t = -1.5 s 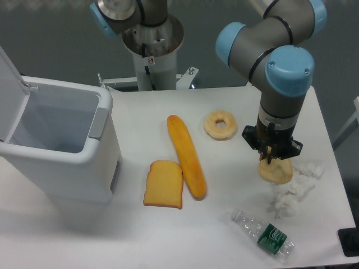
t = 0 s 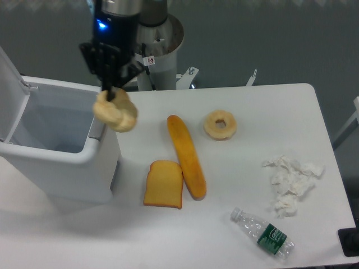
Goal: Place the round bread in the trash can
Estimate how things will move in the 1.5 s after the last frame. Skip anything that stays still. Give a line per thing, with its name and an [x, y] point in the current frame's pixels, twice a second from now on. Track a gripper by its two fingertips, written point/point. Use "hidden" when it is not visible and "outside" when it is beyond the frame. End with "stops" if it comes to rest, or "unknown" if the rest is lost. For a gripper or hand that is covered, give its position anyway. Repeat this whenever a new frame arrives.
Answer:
round pale bread roll: [116, 110] [79, 106] hidden hidden
black two-finger gripper: [110, 100]/[116, 96] [89, 98]/[100, 97] [125, 102]/[150, 108] [162, 106]/[199, 119]

